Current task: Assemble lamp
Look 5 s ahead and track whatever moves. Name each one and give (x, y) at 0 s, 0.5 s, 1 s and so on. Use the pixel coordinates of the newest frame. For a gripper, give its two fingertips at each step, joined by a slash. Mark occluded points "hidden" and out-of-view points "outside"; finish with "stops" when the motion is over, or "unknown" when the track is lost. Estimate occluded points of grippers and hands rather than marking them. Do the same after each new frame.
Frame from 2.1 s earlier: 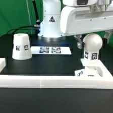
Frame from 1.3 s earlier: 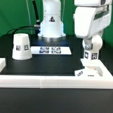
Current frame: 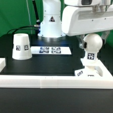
gripper: (85, 47)/(100, 44) (83, 46)/(102, 46) (83, 45)/(102, 47) (82, 45)/(104, 47) (81, 46)/(104, 46) (83, 47)/(103, 45) (87, 49)/(99, 44) (91, 50)/(95, 44) (91, 49)/(93, 44) (87, 49)/(96, 45) (83, 48)/(99, 45)

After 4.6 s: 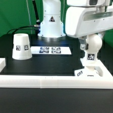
gripper: (86, 49)/(97, 45) (83, 48)/(100, 46) (82, 47)/(101, 46) (82, 46)/(100, 48) (85, 45)/(99, 49) (84, 44)/(100, 49) (85, 41)/(106, 44) (80, 34)/(102, 35) (80, 35)/(102, 36) (80, 37)/(100, 38) (66, 41)/(85, 43)

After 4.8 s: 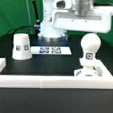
gripper: (72, 40)/(91, 42) (61, 40)/(80, 42) (61, 40)/(80, 41) (45, 36)/(63, 36) (39, 32)/(56, 33) (38, 33)/(54, 34) (29, 32)/(46, 32) (24, 33)/(40, 33) (22, 38)/(38, 38) (24, 40)/(35, 40) (29, 40)/(30, 40)

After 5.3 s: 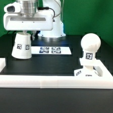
white lamp shade: (22, 46) (33, 41) (41, 36) (43, 35) (46, 34) (59, 24) (68, 22) (72, 20) (84, 14) (91, 19) (92, 31)
gripper: (29, 40)/(30, 40) (37, 36)/(38, 36) (49, 29)/(50, 29) (51, 28)/(53, 28) (55, 26)/(56, 26) (68, 15)/(70, 15) (77, 13)/(78, 13) (81, 9)/(82, 9) (96, 3)/(98, 3) (102, 9)/(104, 9) (103, 21)/(104, 21)

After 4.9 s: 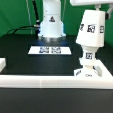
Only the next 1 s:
white lamp shade: (92, 29) (91, 37) (90, 46)
gripper: (103, 19)/(104, 19) (102, 28)/(103, 28) (99, 31)/(104, 31)

